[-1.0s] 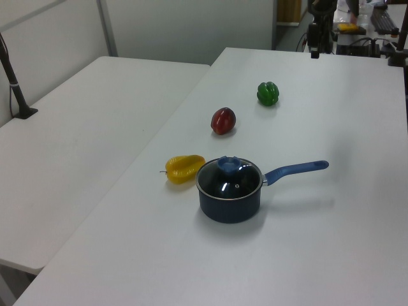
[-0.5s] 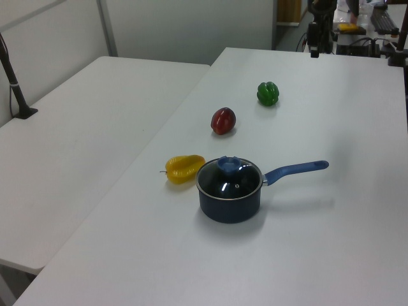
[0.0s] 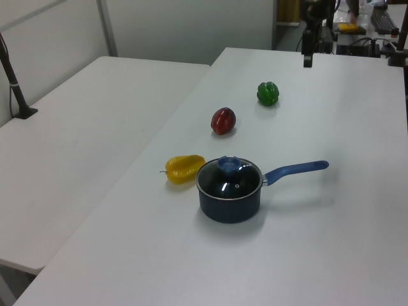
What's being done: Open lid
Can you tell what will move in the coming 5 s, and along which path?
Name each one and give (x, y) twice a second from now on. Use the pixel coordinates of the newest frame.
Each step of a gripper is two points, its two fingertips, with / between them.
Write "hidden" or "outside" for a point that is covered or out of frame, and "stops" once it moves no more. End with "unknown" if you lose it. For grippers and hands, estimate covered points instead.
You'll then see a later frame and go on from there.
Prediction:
glass lid with blue knob: (229, 178) (229, 178) (229, 178) (229, 178) (229, 178) (229, 178) (229, 178) (229, 176) (230, 166) (246, 124) (279, 122)
gripper: (313, 53)/(307, 67) (288, 83)/(289, 98) (261, 121)/(261, 138) (243, 149)/(242, 166) (233, 151)/(230, 171) (230, 157)/(228, 174) (229, 159)/(227, 173) (229, 159)/(226, 172) (231, 148)/(227, 160) (248, 109)/(240, 118) (281, 108)/(273, 117)

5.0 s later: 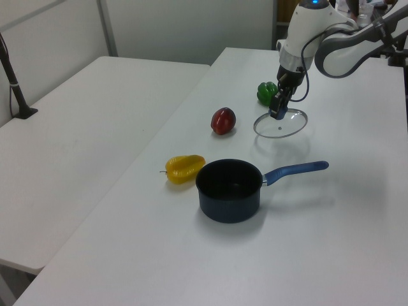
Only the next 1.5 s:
gripper: (282, 108)/(273, 117) (280, 114)/(272, 122) (283, 112)/(272, 123) (279, 96)/(266, 109)

